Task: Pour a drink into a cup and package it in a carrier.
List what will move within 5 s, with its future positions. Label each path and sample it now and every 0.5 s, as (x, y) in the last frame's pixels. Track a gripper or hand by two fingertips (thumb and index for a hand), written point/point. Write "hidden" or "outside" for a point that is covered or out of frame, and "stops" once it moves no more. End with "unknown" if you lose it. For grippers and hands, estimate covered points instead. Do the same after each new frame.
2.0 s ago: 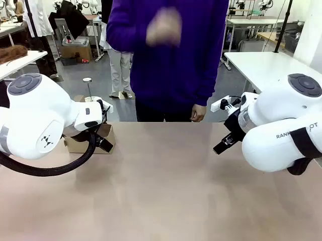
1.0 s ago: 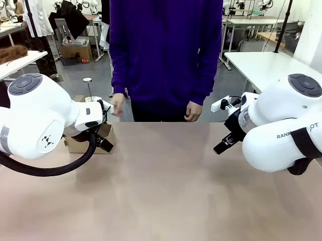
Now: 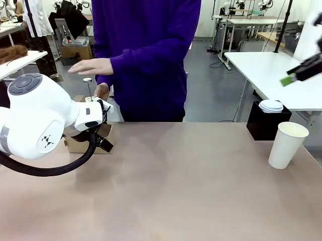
glass French press: (95, 111) (95, 111) (95, 111) (95, 111) (95, 111) (95, 111) (97, 109) (110, 98) (119, 83) (115, 69) (105, 72)
tall white paper cup: (287, 145) (287, 145) (287, 145) (287, 145) (287, 145) (287, 145) (287, 145) (285, 145) (284, 145) (282, 145) (280, 145)
hand on the left: (95, 96)/(100, 101) (95, 96)/(100, 102) (95, 96)/(100, 102) (95, 97)/(101, 102) (96, 97)/(101, 103) (96, 98)/(101, 103) (99, 96)/(104, 101) (112, 84)/(117, 91) (122, 67)/(127, 74) (120, 52)/(125, 59) (110, 54)/(116, 60)
hand on the right: (79, 73)/(68, 71) (76, 87)/(65, 88) (77, 90)/(66, 91) (80, 94)/(69, 95) (83, 97)/(72, 98) (84, 99)/(74, 100) (88, 98)/(79, 97) (103, 82)/(94, 80) (115, 63)/(106, 59) (114, 47)/(105, 43) (105, 48)/(95, 44)
robot's right gripper: (290, 75)/(284, 83) (315, 92)/(320, 102) (311, 98)/(316, 108) (316, 103)/(321, 112) (320, 115)/outside (309, 127)/(314, 141) (300, 132)/(306, 145) (291, 135)/(297, 148) (280, 138)/(287, 150) (270, 141)/(276, 152) (270, 141)/(275, 152)

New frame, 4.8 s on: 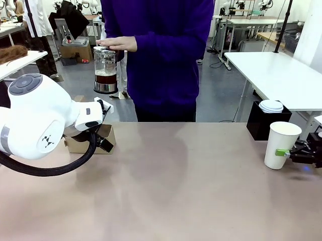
glass French press: (106, 70) (105, 75) (121, 76) (141, 76) (161, 75) (176, 81) (183, 85) (184, 86) stops
tall white paper cup: (281, 145) (279, 144) (258, 136) (233, 127) (208, 117) (203, 115) stops
hand on the left: (111, 52)/(116, 59) (110, 56)/(115, 63) (123, 56)/(126, 64) (140, 55)/(139, 64) (156, 54)/(153, 65) (174, 62)/(169, 70) (187, 68)/(180, 74) (193, 70)/(186, 75) (195, 70)/(189, 74) (198, 70)/(192, 74) (200, 70)/(195, 73)
hand on the right: (105, 46)/(96, 42) (104, 51)/(94, 47) (120, 50)/(114, 48) (141, 48)/(138, 49) (161, 46)/(163, 49) (177, 51)/(185, 57) (186, 58)/(200, 68) (191, 63)/(206, 74) (193, 63)/(208, 76) (194, 64)/(209, 78) (196, 65)/(211, 79)
robot's right gripper: (270, 141)/(275, 152) (269, 141)/(275, 152) (239, 128)/(240, 139) (211, 111)/(208, 120) (199, 110)/(194, 117) stops

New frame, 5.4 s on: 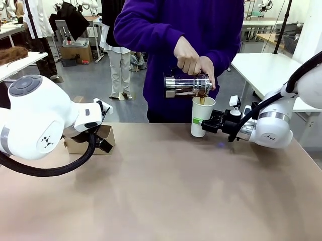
glass French press: (187, 86) (185, 89) (183, 92) (163, 97) (121, 103) (98, 109) (96, 111) stops
hand on the left: (200, 71)/(196, 74) (191, 72)/(187, 78) (182, 73)/(178, 82) (160, 78)/(158, 87) (123, 87)/(126, 94) (103, 94)/(107, 100) (110, 105)/(109, 110) (129, 117)/(124, 121) (148, 120)/(143, 123) (171, 115)/(169, 125) (190, 111)/(192, 128)
hand on the right: (196, 66)/(211, 81) (189, 67)/(202, 78) (182, 68)/(193, 74) (161, 73)/(163, 75) (121, 83)/(112, 84) (99, 92)/(90, 92) (136, 93)/(132, 99) (196, 97)/(198, 106) (249, 98)/(259, 103) (250, 76)/(260, 80) (237, 56)/(246, 62)

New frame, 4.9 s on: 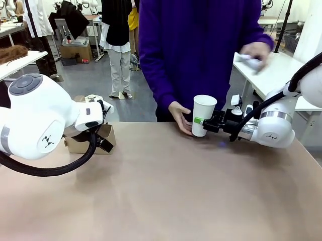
glass French press: (96, 111) (96, 111) (96, 111) (96, 111) (96, 111) (96, 111) (96, 110) (105, 108) (147, 101) (188, 93) (217, 78)
tall white paper cup: (203, 115) (203, 116) (202, 116) (202, 116) (202, 116) (202, 116) (209, 106) (217, 92) (222, 75) (227, 57) (228, 50)
white plastic lid: (250, 62) (234, 75) (219, 88) (203, 101) (204, 101) (204, 100) (212, 89) (221, 74) (226, 53) (232, 32) (234, 24)
hand on the left: (190, 111)/(192, 129) (191, 111)/(193, 128) (192, 110)/(195, 128) (193, 110)/(196, 128) (163, 114)/(163, 125) (132, 119)/(130, 122) (113, 107)/(114, 111) (107, 93)/(111, 100) (144, 89)/(147, 95) (182, 84)/(182, 90) (208, 70)/(209, 77)
hand on the right: (241, 53)/(250, 59) (224, 69)/(232, 75) (207, 84)/(214, 90) (190, 100)/(197, 105) outside outside outside (207, 119)/(210, 123) outside outside outside
robot's right gripper: (198, 112)/(194, 119) (198, 112)/(194, 119) (199, 112)/(194, 119) (199, 112)/(194, 119) (199, 112)/(194, 119) (199, 112)/(194, 119) (200, 111)/(196, 118) (217, 80)/(215, 86) (222, 48)/(223, 53) stops

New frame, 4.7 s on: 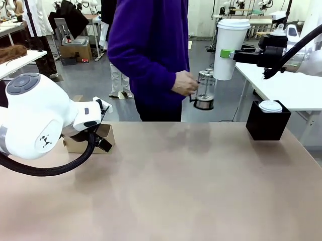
glass French press: (205, 90) (226, 69) hidden hidden hidden hidden hidden hidden hidden hidden hidden
brown cardboard cup carrier: (89, 134) (89, 134) (89, 134) (89, 134) (89, 134) (89, 134) (89, 134) (89, 134) (89, 133) (88, 127) (110, 132)
white lidded paper cup: hidden hidden hidden hidden (73, 128) (73, 128) (73, 128) (73, 128) (72, 128) (71, 120) (92, 125)
hand on the left: (197, 82)/(197, 88) (215, 63)/(216, 69) outside outside outside outside outside outside outside (190, 69)/(188, 73) (169, 72)/(167, 75)
robot's left gripper: (110, 150)/(93, 139) (110, 150)/(93, 139) (109, 149)/(92, 138) (97, 125)/(75, 118) (91, 105)/(67, 102) (93, 106)/(70, 105) (84, 108)/(80, 107) (85, 107)/(80, 107) (83, 107)/(82, 107) (82, 99)/(81, 99) (98, 93)/(98, 93)

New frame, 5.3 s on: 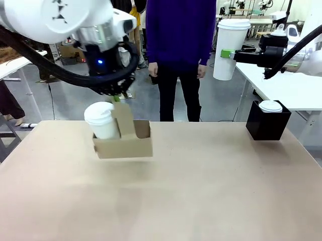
tall white paper cup: (228, 50) (228, 50) (228, 50) (228, 50) (228, 50) (223, 58) (204, 70) (189, 81) (185, 92) (183, 103) (180, 114)
white plastic lid: (234, 24) (234, 24) (234, 24) (234, 24) (234, 24) (229, 33) (209, 46) (192, 58) (188, 69) (187, 79) (182, 89)
brown cardboard cup carrier: (123, 136) (150, 157) (160, 171) stops
white lidded paper cup: (104, 128) (133, 148) (144, 162) stops
hand on the left: (157, 73)/(155, 77) outside outside outside outside (133, 105)/(130, 108) (140, 110)/(138, 115) (141, 116)/(138, 120) (136, 120)/(133, 124) (133, 122)/(130, 127) outside
hand on the right: (198, 74)/(198, 78) (190, 77)/(189, 81) (190, 85)/(188, 88) (193, 90)/(191, 93) (188, 92)/(187, 95) (187, 96)/(186, 100) (197, 111)/(198, 115) (201, 118)/(201, 122) (200, 118)/(201, 122) (200, 118)/(201, 123) outside
robot's left gripper: (122, 103)/(121, 104) (154, 128)/(154, 128) (161, 141)/(161, 141) (163, 142)/(162, 142) (172, 141)/(154, 140) (171, 124)/(152, 124) (139, 104)/(120, 100) (118, 117)/(112, 108) (118, 117)/(112, 107) (102, 115)/(95, 104) (95, 120)/(88, 107)
robot's right gripper: (221, 48)/(222, 52) (221, 48)/(222, 52) (221, 48)/(222, 52) (221, 48)/(222, 52) (221, 48)/(222, 52) (216, 56)/(219, 60) (193, 67)/(200, 75) (173, 84)/(183, 93) (175, 85)/(185, 94) (170, 99)/(183, 108) (165, 117)/(179, 126)

